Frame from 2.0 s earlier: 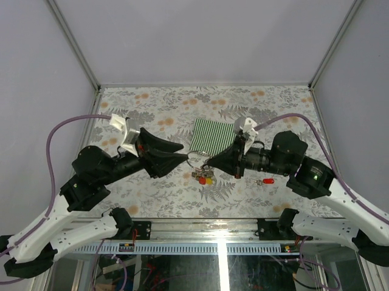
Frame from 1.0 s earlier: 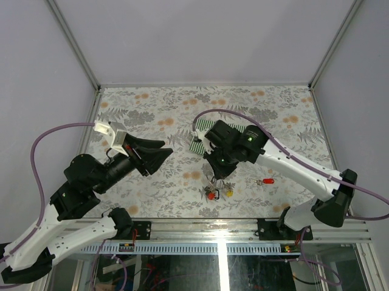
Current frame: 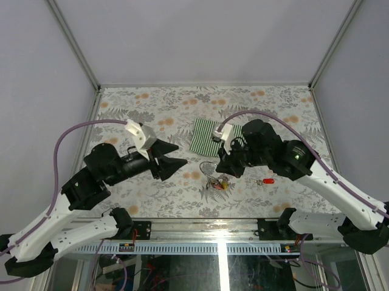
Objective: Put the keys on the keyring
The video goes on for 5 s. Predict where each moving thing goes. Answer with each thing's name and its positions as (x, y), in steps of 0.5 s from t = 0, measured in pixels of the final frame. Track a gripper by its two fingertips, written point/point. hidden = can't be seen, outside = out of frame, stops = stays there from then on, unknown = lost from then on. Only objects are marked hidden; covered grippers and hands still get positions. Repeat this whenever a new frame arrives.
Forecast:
large keyring with tagged keys: (213, 175) (204, 181) (203, 180) (201, 177) (199, 172) stops
robot's left gripper: (181, 148)/(188, 160) (201, 157)/(204, 171) (204, 168)/(204, 170) (202, 167)/(202, 167) (199, 161)/(199, 161) (198, 157)/(198, 157) stops
robot's right gripper: (216, 169)/(216, 169) (209, 173)/(209, 173) (208, 174)/(208, 174) (211, 176)/(212, 166) (217, 175)/(220, 164) (214, 166)/(216, 159) (213, 166)/(214, 161) (212, 169)/(214, 163) (211, 169)/(212, 162) (210, 165)/(212, 159) (212, 162)/(214, 156)

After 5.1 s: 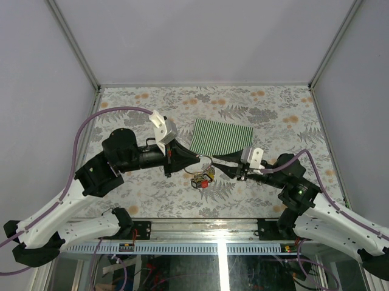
large keyring with tagged keys: (200, 172) (199, 169) (199, 167) (199, 167) (199, 167) (199, 167) (199, 168) (199, 169) (199, 167) (203, 167) (211, 169)
robot's left gripper: (200, 158)/(201, 159) (200, 156)/(200, 156) (199, 153)/(199, 153) (199, 153)/(199, 153) (199, 153)/(199, 153) (199, 153)/(199, 153) (199, 153)/(199, 154) (199, 153)/(199, 154) (199, 153)/(199, 153) (199, 152)/(200, 152) (199, 149)/(202, 155)
robot's right gripper: (211, 162)/(213, 156) (217, 163)/(221, 154) (212, 165)/(214, 157) (210, 163)/(212, 158) (210, 161)/(211, 156) (209, 160)/(211, 154) (207, 161)/(210, 154) (207, 163)/(210, 155) (208, 160)/(208, 160) (214, 154)/(214, 154) (220, 152)/(220, 152)

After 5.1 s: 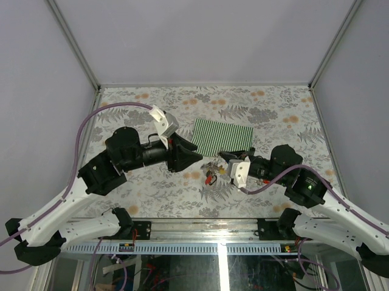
large keyring with tagged keys: (212, 169) (218, 171) (218, 163) (217, 173) (217, 172) (217, 173) (216, 173) (216, 173) (216, 175) (215, 176) (212, 177)
robot's left gripper: (199, 148)/(203, 156) (205, 146)/(211, 156) (194, 135)/(207, 149) (198, 149)/(211, 165) (211, 155)/(224, 172) (213, 158)/(223, 173) (214, 156)/(222, 170) (215, 157)/(222, 169) (221, 165)/(223, 170) (220, 168)/(221, 169) (217, 166)/(218, 167)
robot's right gripper: (220, 152)/(220, 152) (223, 152)/(223, 152) (222, 155)/(222, 155) (226, 167)/(226, 167) (222, 170)/(222, 170) (224, 171)/(224, 171) (223, 171)/(223, 171) (223, 173)/(223, 173) (224, 175)/(224, 175) (223, 172)/(224, 172) (227, 161)/(234, 154)

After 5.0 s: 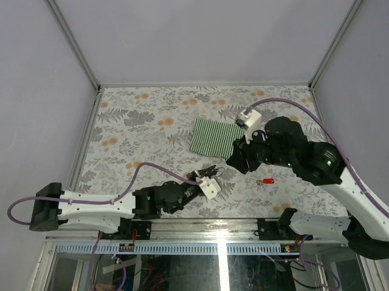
robot's left gripper: (217, 167)/(218, 168) (216, 162)/(217, 164) (216, 162)/(217, 164) (214, 161)/(217, 165) (212, 159)/(218, 167) (214, 159)/(219, 166) (216, 162)/(219, 166) (218, 164)/(219, 166) (215, 164)/(216, 165) stops
robot's right gripper: (227, 161)/(233, 154) (219, 161)/(226, 155) (217, 160)/(220, 157) (217, 161)/(217, 161) (216, 161)/(216, 161) (217, 160)/(217, 160) (217, 160)/(217, 160) (217, 160)/(217, 160) (216, 158)/(222, 152) (225, 154)/(232, 148) (214, 165)/(220, 159)

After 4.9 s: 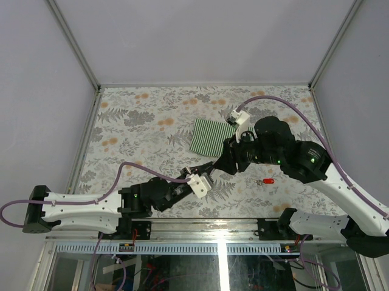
large keyring with tagged keys: (207, 177) (203, 171) (201, 165) (202, 168) (203, 170) (202, 170) (202, 169) (203, 171) (203, 172) (204, 174) (205, 176)
key with red tag: (264, 181) (264, 181) (264, 181) (264, 181) (264, 181) (264, 181) (262, 180) (254, 170) (246, 159) (231, 156) (222, 162)
robot's left gripper: (214, 164)/(215, 165) (212, 163)/(213, 164) (209, 153)/(209, 155) (211, 152)/(211, 153) (209, 156)/(210, 157) (209, 156)/(209, 157) (209, 157)/(209, 158) (211, 160)/(211, 161) (211, 161)/(212, 162) (213, 164)/(213, 165) (213, 166)/(213, 168)
robot's right gripper: (214, 165)/(220, 159) (229, 156)/(237, 151) (249, 165)/(258, 167) (260, 177)/(266, 182) (262, 181)/(267, 186) (262, 181)/(265, 184) (264, 181)/(264, 181) (260, 160)/(260, 160) (250, 151)/(250, 151) (235, 152)/(235, 152) (222, 156)/(222, 156)

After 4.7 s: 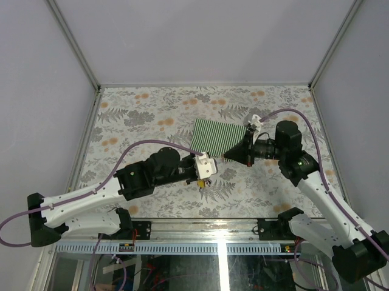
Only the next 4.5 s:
large keyring with tagged keys: (204, 174) (205, 177) (204, 180) (204, 181) (204, 183) (204, 185) (203, 187) stops
key with red tag: (222, 159) (221, 164) (219, 168) (217, 172) (215, 174) (215, 178) (214, 181) (214, 183) stops
robot's left gripper: (212, 164)/(213, 165) (213, 168)/(213, 170) (212, 172)/(213, 173) (213, 174)/(213, 175) (214, 175)/(214, 176) (212, 180)/(212, 181) (212, 182)/(212, 183) (212, 184)/(211, 185) stops
robot's right gripper: (224, 155)/(224, 155) (223, 158)/(223, 158) (222, 163)/(222, 163) (218, 166)/(218, 166) (215, 170)/(215, 170) (217, 176)/(217, 176) (215, 179)/(215, 179) (215, 182)/(215, 182) stops

